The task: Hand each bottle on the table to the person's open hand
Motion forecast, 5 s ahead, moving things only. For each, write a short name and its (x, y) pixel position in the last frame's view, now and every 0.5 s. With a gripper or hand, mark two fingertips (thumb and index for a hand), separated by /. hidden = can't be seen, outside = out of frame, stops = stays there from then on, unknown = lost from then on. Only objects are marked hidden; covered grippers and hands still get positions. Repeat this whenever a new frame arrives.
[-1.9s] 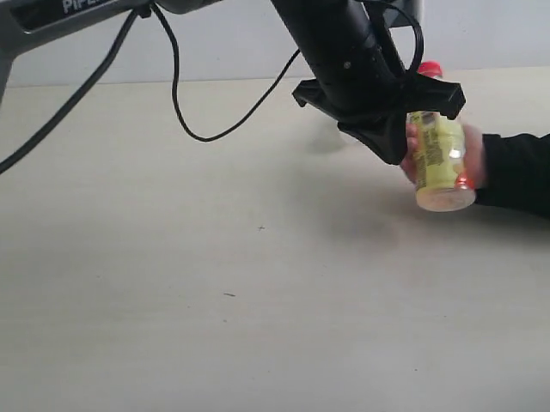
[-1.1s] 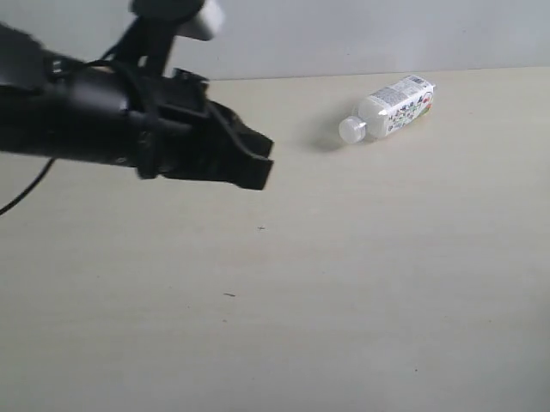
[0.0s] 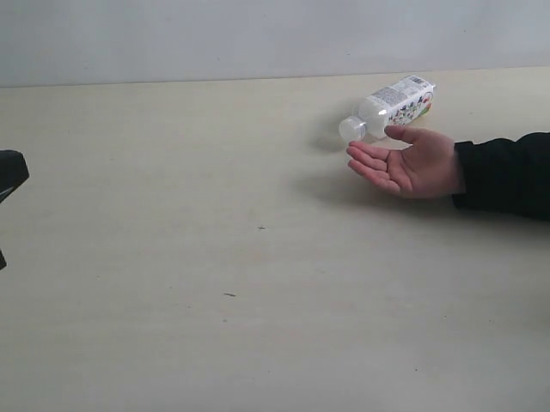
clear bottle with white label: (391, 108) (391, 108) (391, 108) (391, 108) (391, 108) (391, 108) (391, 108) (391, 108) (390, 107) (398, 96) (418, 55)
robot's right gripper: outside outside outside outside (462, 11)/(462, 10) (426, 76)/(407, 36) (408, 100)/(386, 62) (403, 121)/(382, 85) (403, 129)/(381, 94) (408, 126)/(385, 93) (415, 76)/(413, 34)

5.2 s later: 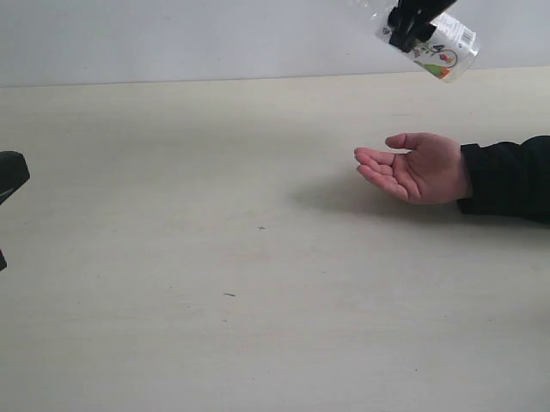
clear bottle with white label: (425, 39) (439, 57) (447, 82) (441, 144) (423, 151) (417, 150) (417, 148) (434, 130) (504, 67) hidden hidden
person's hand: (386, 142)/(356, 150) (388, 140)/(357, 148) (389, 136)/(357, 142) (389, 140)/(359, 146) (391, 138)/(363, 143) (396, 136)/(367, 142) (403, 133)/(370, 142) (425, 116)/(390, 125) (490, 53)/(457, 60) outside outside
robot's right gripper: (408, 49)/(436, 10) (380, 58)/(434, 54) (410, 75)/(472, 74) (401, 137)/(462, 138) (381, 145)/(434, 146) (379, 138)/(444, 136) (408, 63)/(457, 57) (470, 7)/(470, 7) outside outside outside

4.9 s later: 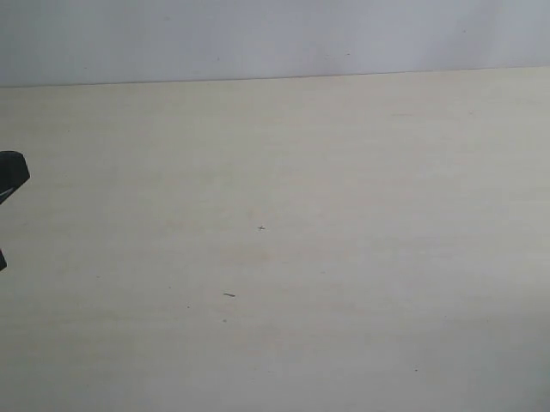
robot's left gripper: (29, 166)/(30, 166) (29, 166)/(30, 166) (29, 166)/(30, 166) (29, 166)/(30, 166) (29, 166)/(30, 166) (29, 166)/(30, 166) (29, 166)/(30, 166) outside outside outside outside

